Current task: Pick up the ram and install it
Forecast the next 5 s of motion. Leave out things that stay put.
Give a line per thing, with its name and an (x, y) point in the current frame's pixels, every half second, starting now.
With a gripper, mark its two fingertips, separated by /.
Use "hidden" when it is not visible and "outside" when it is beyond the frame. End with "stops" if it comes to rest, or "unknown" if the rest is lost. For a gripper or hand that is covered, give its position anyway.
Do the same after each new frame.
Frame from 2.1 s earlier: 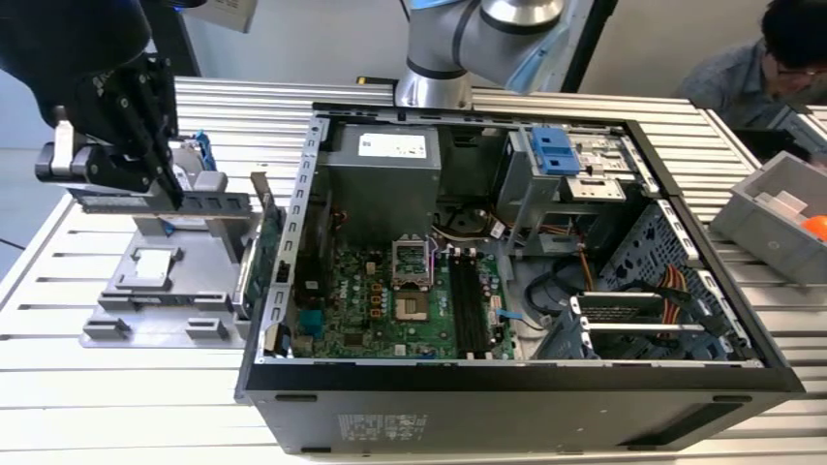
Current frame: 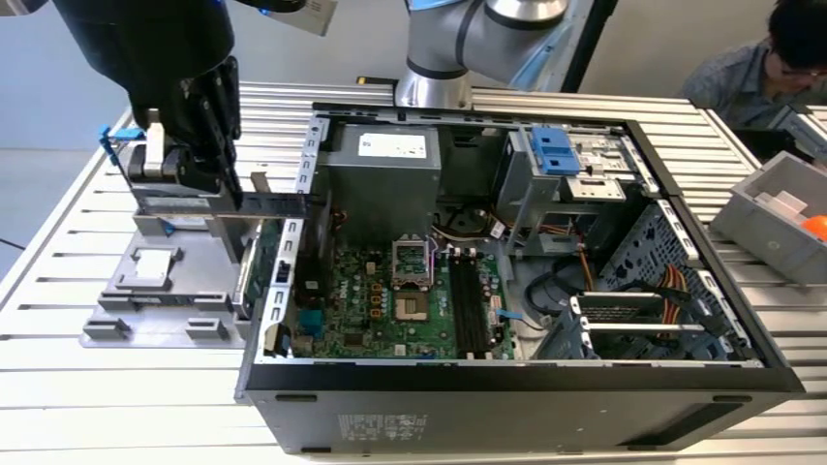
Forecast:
RAM stick: (222, 204) (233, 204) (243, 204) (255, 204) (265, 204) (275, 204) (285, 204) (296, 204) (307, 204) (318, 205) (328, 205)
gripper: (234, 202)/(234, 202) (245, 202)/(245, 202) (256, 202)/(256, 202) (267, 202)/(267, 202) (277, 203)/(277, 203) (287, 203)/(287, 203) (296, 203)/(296, 203) (306, 203)/(306, 203) (317, 203)/(317, 203) (328, 203)/(328, 203) (337, 204)/(337, 204)

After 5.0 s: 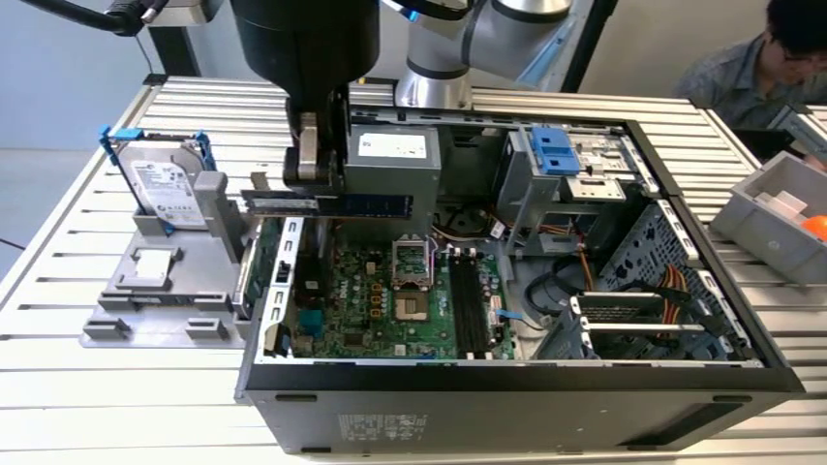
RAM stick: (328, 205) (336, 205) (343, 204) (351, 204) (359, 204) (367, 204) (374, 204) (388, 203) (402, 202) (416, 201) (429, 199)
gripper: (337, 204)/(337, 204) (344, 204)/(344, 204) (351, 204)/(351, 204) (356, 204)/(356, 204) (366, 204)/(366, 204) (377, 204)/(377, 204) (385, 204)/(385, 204) (397, 203)/(397, 203) (412, 202)/(412, 202) (426, 202)/(426, 202) (439, 201)/(439, 201)

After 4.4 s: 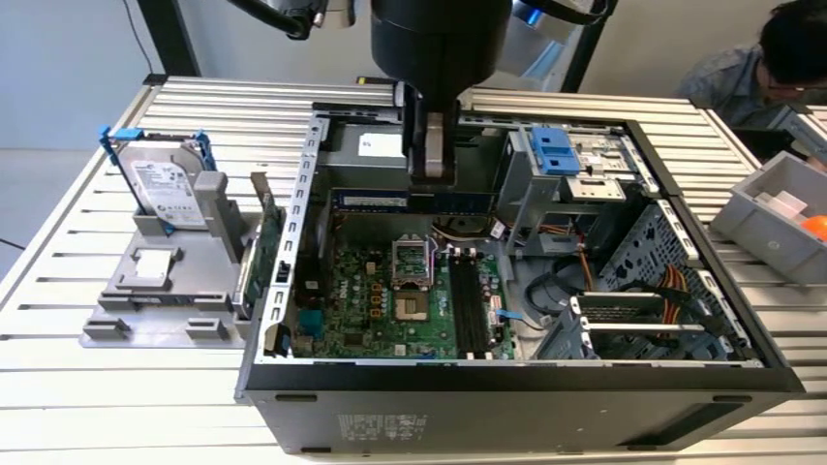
RAM stick: (413, 201) (426, 200) (439, 198) (451, 196) (460, 192) (474, 190) (486, 188) (492, 186) (497, 185) (502, 183) (505, 182)
gripper: (423, 202)/(423, 202) (436, 202)/(436, 202) (447, 199)/(447, 199) (455, 195)/(455, 195) (465, 191)/(465, 191) (477, 189)/(477, 189) (489, 188)/(489, 188) (495, 187)/(495, 187) (500, 184)/(500, 184) (505, 182)/(505, 182) (513, 182)/(513, 182)

